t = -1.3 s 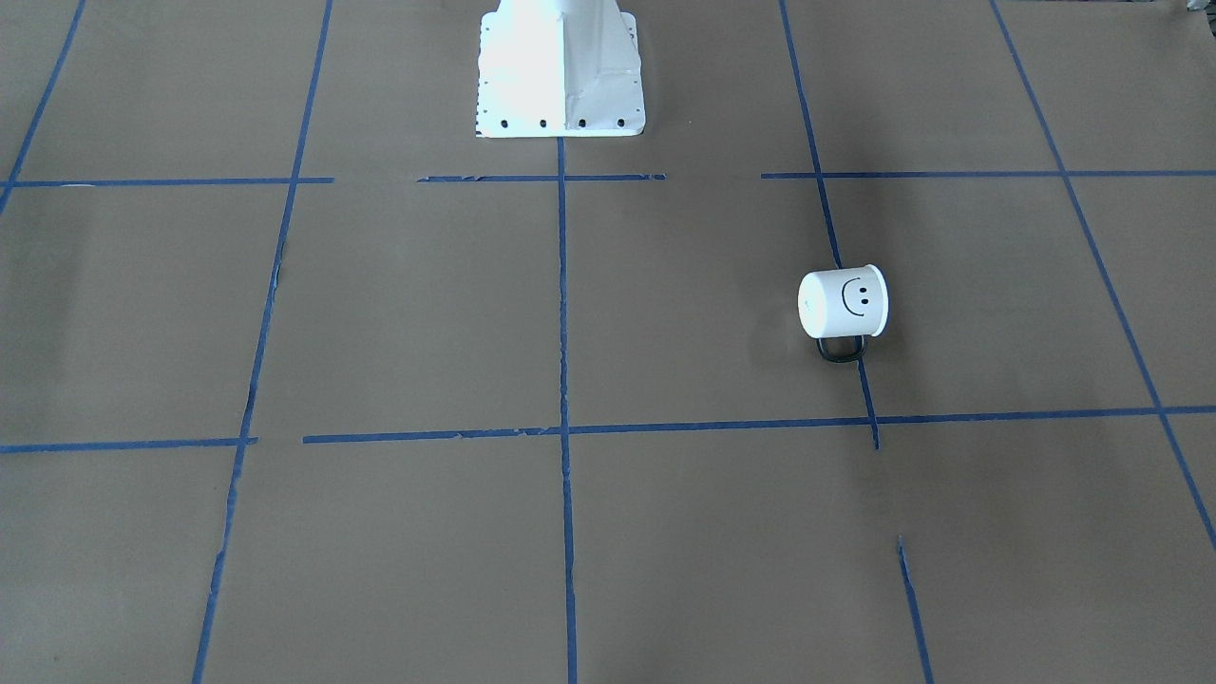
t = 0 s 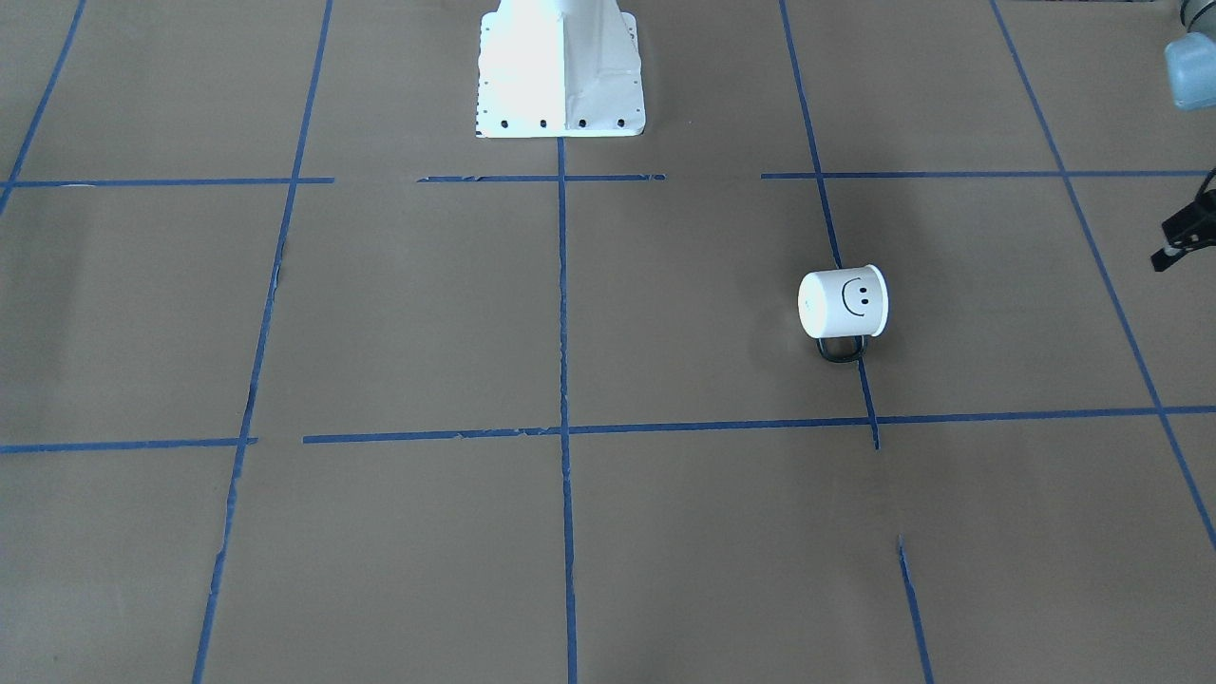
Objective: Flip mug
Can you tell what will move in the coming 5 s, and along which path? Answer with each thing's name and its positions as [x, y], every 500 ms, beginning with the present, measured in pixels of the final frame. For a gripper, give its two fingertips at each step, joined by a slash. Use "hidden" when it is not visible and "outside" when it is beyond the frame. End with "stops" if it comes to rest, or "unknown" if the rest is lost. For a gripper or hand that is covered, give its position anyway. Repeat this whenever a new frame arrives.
white smiley mug: [842, 308] [842, 308] [842, 308] [842, 308] [839, 306] [830, 299] [820, 292] [767, 302] [705, 315] [639, 326] [559, 322]
robot's left gripper: outside/[1161, 265] [1038, 280]/[986, 272] [947, 257]/[914, 238] [927, 283]/[908, 258] [886, 303]/[869, 277] [852, 296]/[839, 270] [810, 277]/[808, 273] [775, 288]/[774, 287] [695, 312]/[693, 312] [589, 312]/[586, 313] [543, 319]/[540, 321]

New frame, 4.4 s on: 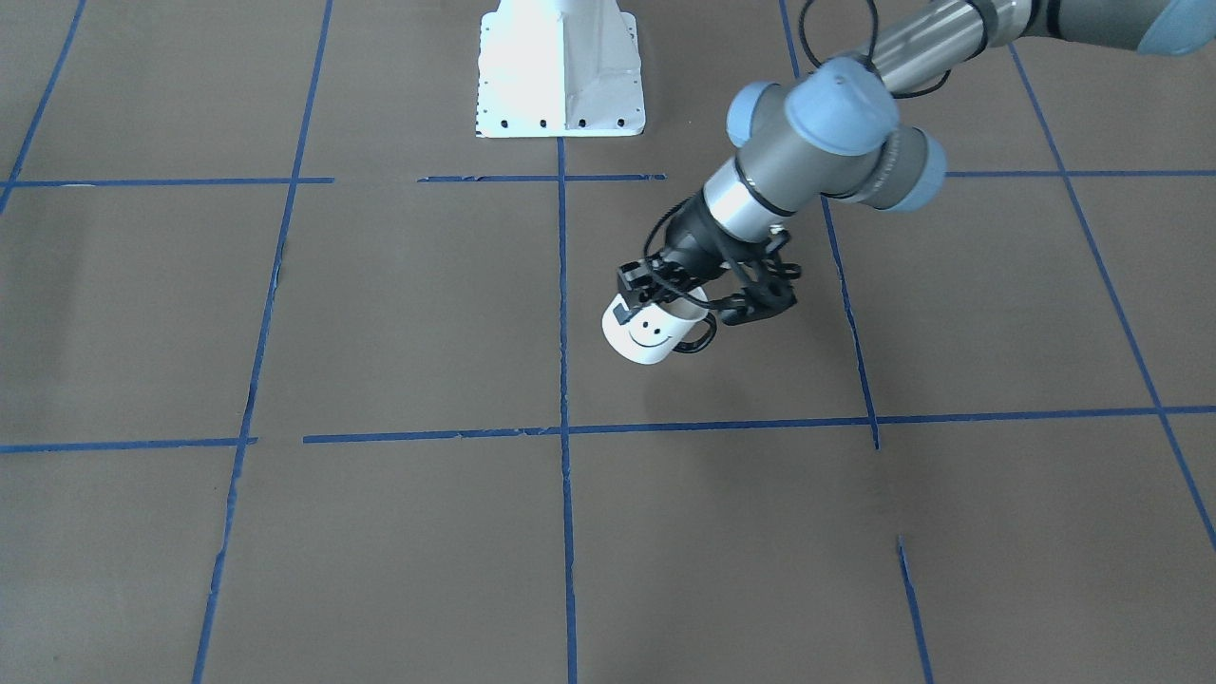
white smiley mug: [652, 327] [565, 323] [560, 311] [562, 297] stops
robot's left gripper: [605, 315]/[602, 316] [544, 321]/[541, 323] [539, 304]/[536, 306] [557, 282]/[515, 297] [723, 264]/[649, 269] [1057, 315]/[972, 298] outside outside stops

